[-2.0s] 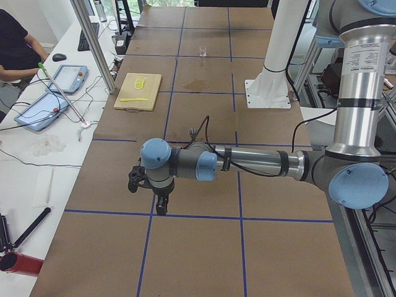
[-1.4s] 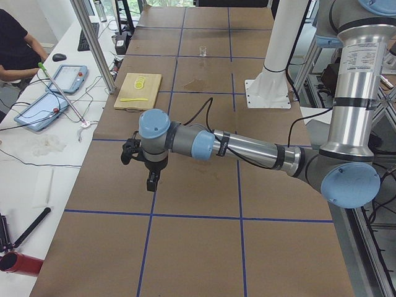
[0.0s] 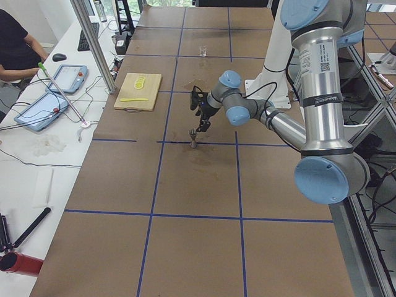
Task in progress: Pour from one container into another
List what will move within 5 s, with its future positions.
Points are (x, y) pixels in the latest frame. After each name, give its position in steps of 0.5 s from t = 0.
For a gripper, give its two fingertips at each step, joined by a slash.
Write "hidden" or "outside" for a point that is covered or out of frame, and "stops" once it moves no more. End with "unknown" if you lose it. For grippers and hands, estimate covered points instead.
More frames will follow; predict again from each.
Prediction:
steel jigger: (193, 138) (193, 138) (193, 138) (193, 138) (193, 138) (193, 138) (193, 138) (193, 134) (191, 120) (190, 106) (189, 100)
robot's left gripper: (201, 132)/(200, 117) (208, 135)/(206, 122) (202, 142)/(200, 129) (197, 144)/(194, 131) (193, 143)/(191, 131) (191, 144)/(189, 135) (190, 145)/(189, 138) (189, 140)/(189, 137) (189, 129)/(189, 126) (188, 112)/(188, 109) (187, 104)/(187, 101)
robot's right gripper: (194, 8)/(195, 4) (193, 8)/(194, 4) (192, 14)/(194, 9) (193, 18)/(196, 13) (194, 21)/(197, 16) (195, 22)/(198, 18) (195, 23)/(198, 18) (195, 22)/(198, 18) (196, 24)/(198, 19) (202, 35)/(204, 29) (207, 39)/(208, 33)

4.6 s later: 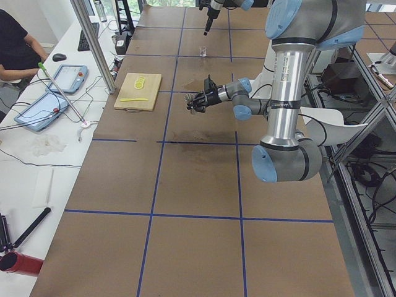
steel jigger: (190, 103) (188, 99) (187, 94) stops
robot's left gripper: (188, 110)/(188, 107) (187, 103)/(187, 100) (184, 97)/(185, 94) (184, 98)/(185, 95) stops
robot's right gripper: (203, 36)/(205, 30) (208, 39)/(208, 33) (207, 45)/(206, 39) (206, 49)/(205, 42) (206, 51)/(205, 44) (205, 54)/(204, 46) (204, 57)/(203, 50) stops

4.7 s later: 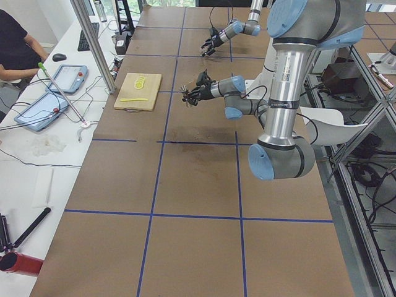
steel jigger: (186, 96) (186, 95) (186, 94) (186, 90) (187, 82) (193, 78) (197, 75) (198, 75) (200, 73) stops
small clear glass cup: (203, 51) (202, 51) (202, 51) (200, 49) (196, 46) (193, 46) (192, 46) (193, 45) stops
robot's left gripper: (183, 100)/(184, 98) (183, 101)/(184, 98) (183, 100)/(184, 97) (183, 98)/(184, 95) (184, 88)/(186, 86) (189, 78)/(190, 75) (193, 79)/(195, 77) (195, 80)/(197, 78) (198, 77)/(200, 75) (198, 74)/(200, 73) (198, 73)/(200, 71)
robot's right gripper: (202, 57)/(201, 50) (202, 57)/(201, 50) (201, 56)/(200, 52) (199, 55)/(198, 51) (195, 51)/(194, 47) (191, 51)/(189, 46) (190, 51)/(187, 46) (193, 51)/(189, 46) (193, 52)/(188, 46) (193, 53)/(189, 47) (196, 55)/(191, 50)

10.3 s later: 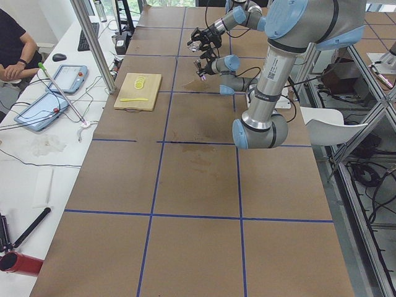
steel jigger: (200, 70) (200, 69) (200, 69) (199, 68) (196, 69) (190, 73) (183, 83) (177, 96) (173, 113) (171, 129) (177, 132)
small clear glass cup: (194, 46) (195, 45) (193, 43) (191, 41) (189, 39) (188, 35) (190, 34) (194, 35) (194, 33) stops
robot's left gripper: (197, 73)/(200, 71) (197, 72)/(200, 71) (197, 72)/(200, 70) (197, 71)/(199, 70) (195, 71)/(198, 69) (193, 72)/(195, 70) (181, 80)/(183, 78) (174, 94)/(175, 92) (173, 116)/(174, 113) (169, 133)/(170, 129) (173, 139)/(173, 135)
robot's right gripper: (192, 51)/(187, 45) (192, 51)/(187, 45) (192, 50)/(187, 43) (190, 48)/(185, 41) (187, 47)/(183, 40) (186, 45)/(182, 39) (187, 40)/(184, 34) (192, 40)/(191, 36) (192, 37)/(193, 34) stops

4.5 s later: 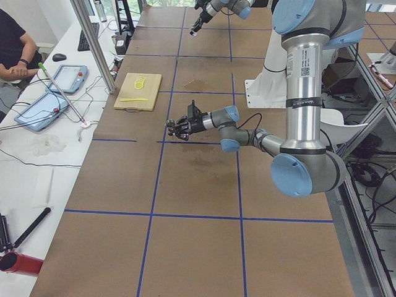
steel jigger: (171, 129) (177, 132) (183, 135) (187, 138) (189, 139) stops
small clear glass cup: (193, 32) (192, 32) (192, 32) (191, 32) (191, 32) (191, 32) (191, 32) (192, 32) (193, 33) (194, 36) (197, 43)
robot's left gripper: (170, 132)/(170, 129) (172, 138)/(172, 135) (180, 140)/(180, 137) (184, 141)/(184, 138) (185, 142)/(185, 139) (186, 141)/(186, 138) (186, 142)/(186, 137) (188, 142)/(189, 130) (193, 148)/(195, 135) (202, 147)/(205, 134) (209, 142)/(213, 129)
robot's right gripper: (191, 35)/(192, 32) (190, 36)/(191, 33) (189, 36)/(190, 33) (188, 36)/(189, 32) (189, 35)/(190, 32) (189, 35)/(190, 32) (189, 35)/(190, 32) (189, 35)/(190, 32) (189, 36)/(190, 33) (191, 39)/(192, 36) (195, 45)/(196, 42)

